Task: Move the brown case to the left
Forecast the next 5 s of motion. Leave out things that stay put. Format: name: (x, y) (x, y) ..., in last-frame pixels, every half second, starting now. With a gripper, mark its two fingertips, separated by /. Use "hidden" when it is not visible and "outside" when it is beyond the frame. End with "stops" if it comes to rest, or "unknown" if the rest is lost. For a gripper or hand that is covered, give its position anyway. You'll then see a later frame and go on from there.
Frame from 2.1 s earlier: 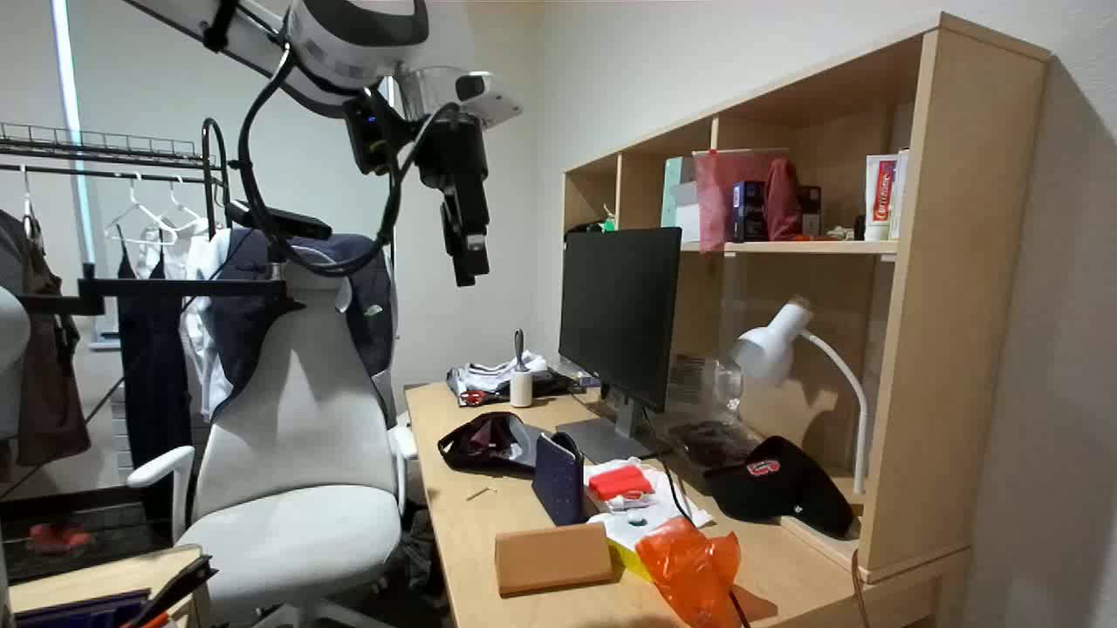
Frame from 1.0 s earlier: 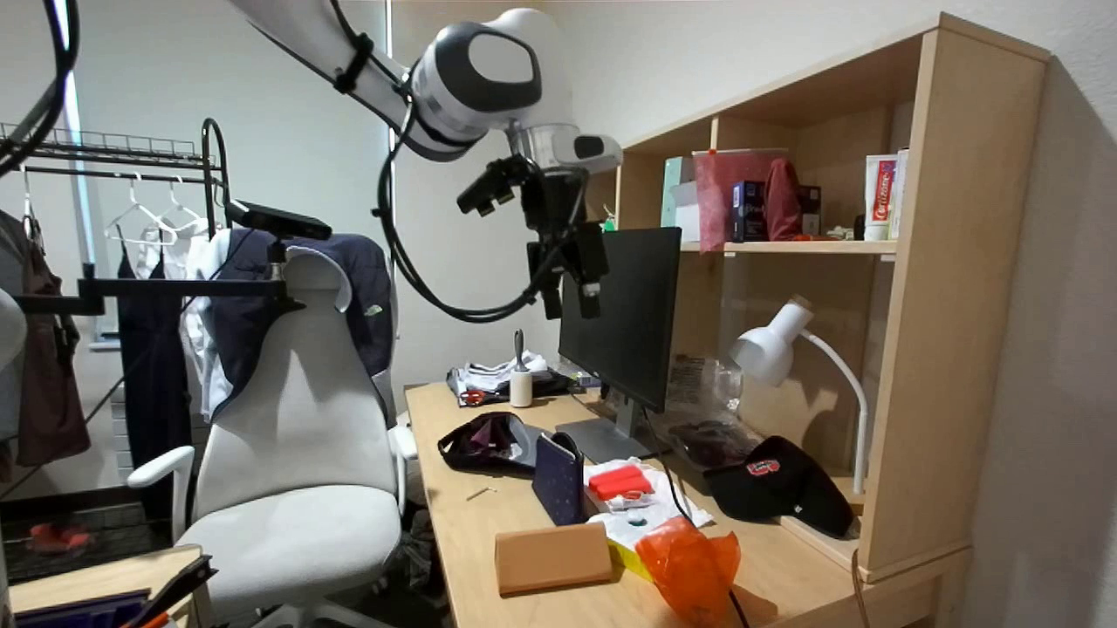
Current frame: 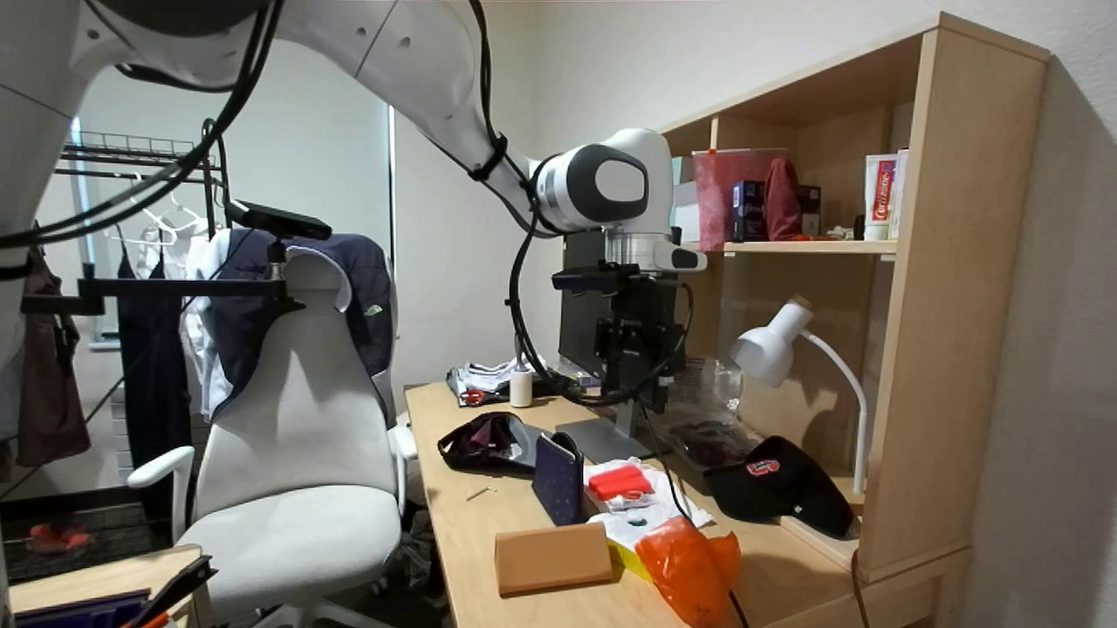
orange plastic bag: (691, 572) (691, 572) (691, 572) (691, 572) (691, 572) (691, 572) (691, 573) (684, 584) (672, 597) (662, 593) (638, 585)
gripper: (659, 404)/(616, 392) (670, 417)/(628, 401) (705, 467)/(661, 440) (716, 515)/(673, 483) (719, 518)/(675, 485) (720, 515)/(677, 483) (724, 518)/(679, 486) (725, 599)/(681, 557) outside/(672, 599) (676, 612)/(669, 603) (668, 591)/(663, 585)

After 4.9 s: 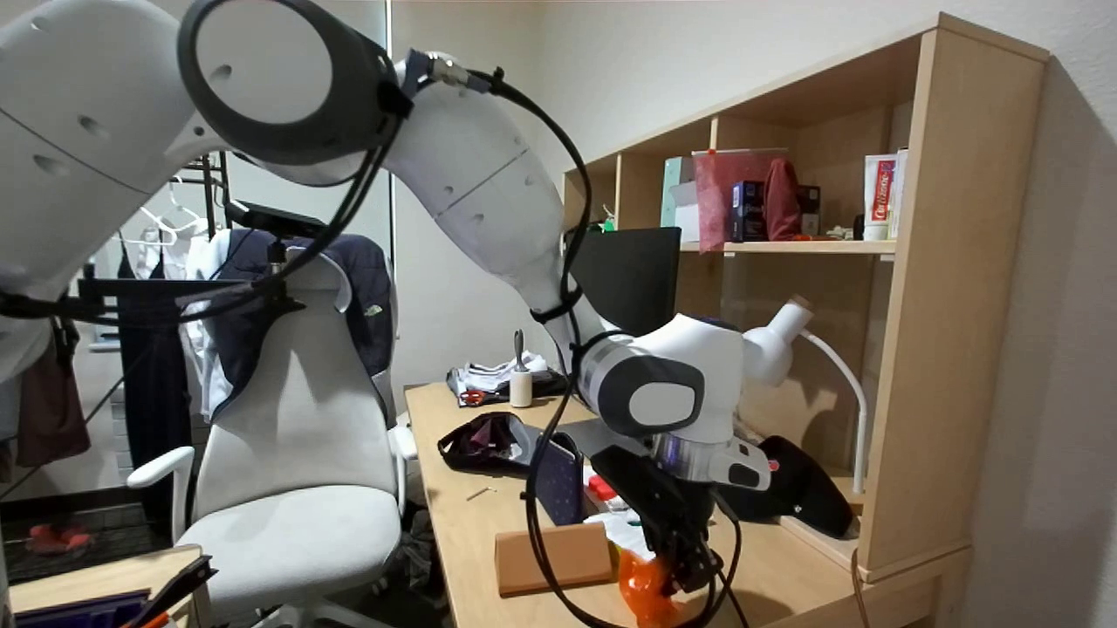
orange plastic bag: (649, 588) (608, 578) (543, 598) (502, 612) (497, 614) (504, 615) stops
gripper: (670, 598)/(666, 594) (629, 583)/(624, 578) (560, 625)/(557, 618) outside outside outside/(515, 609) outside/(524, 569) (577, 562)/(540, 513) (585, 531)/(546, 488) (585, 501)/(545, 466) (563, 497)/(530, 467)

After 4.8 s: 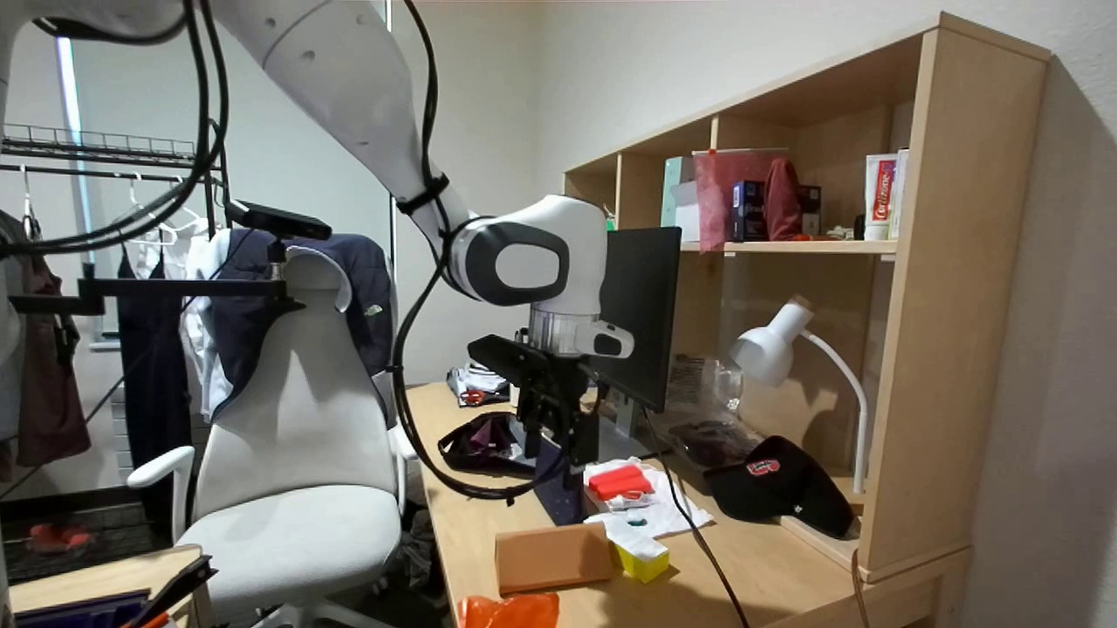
brown triangular case: (553, 558) (553, 558) (553, 558) (553, 558) (553, 558) (553, 558) (549, 557) (520, 550) (491, 544) (472, 527) (475, 490)
gripper: (569, 489)/(534, 460) (565, 501)/(533, 471) (562, 518)/(534, 485) (560, 545)/(541, 507) (566, 562)/(551, 525) (573, 577)/(562, 540) (572, 577)/(564, 551) (562, 568)/(551, 550) (527, 556)/(509, 541) (495, 534)/(471, 525) (498, 492)/(470, 490)

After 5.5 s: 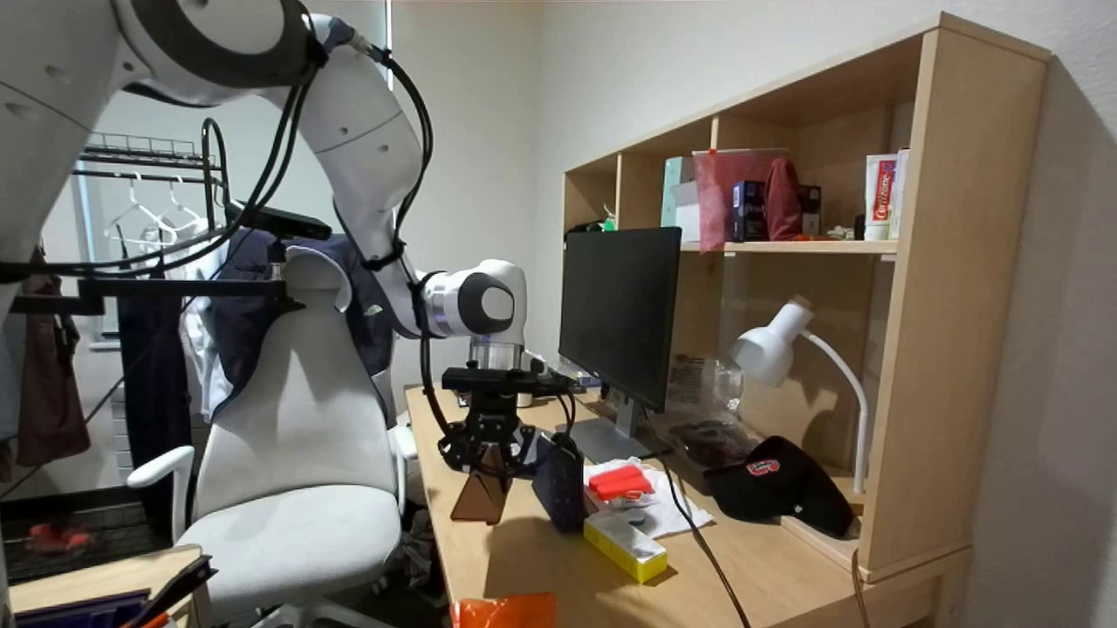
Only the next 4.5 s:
brown triangular case: (483, 488) (496, 492) (506, 490) (508, 495) (509, 500) stops
gripper: (503, 491)/(475, 490) (514, 490)/(486, 491) (516, 490)/(490, 492) (519, 489)/(495, 491) (518, 497)/(494, 499) (526, 492)/(484, 494) (531, 483)/(484, 485) (526, 471)/(476, 472) (530, 475)/(477, 467) (548, 493)/(498, 475)

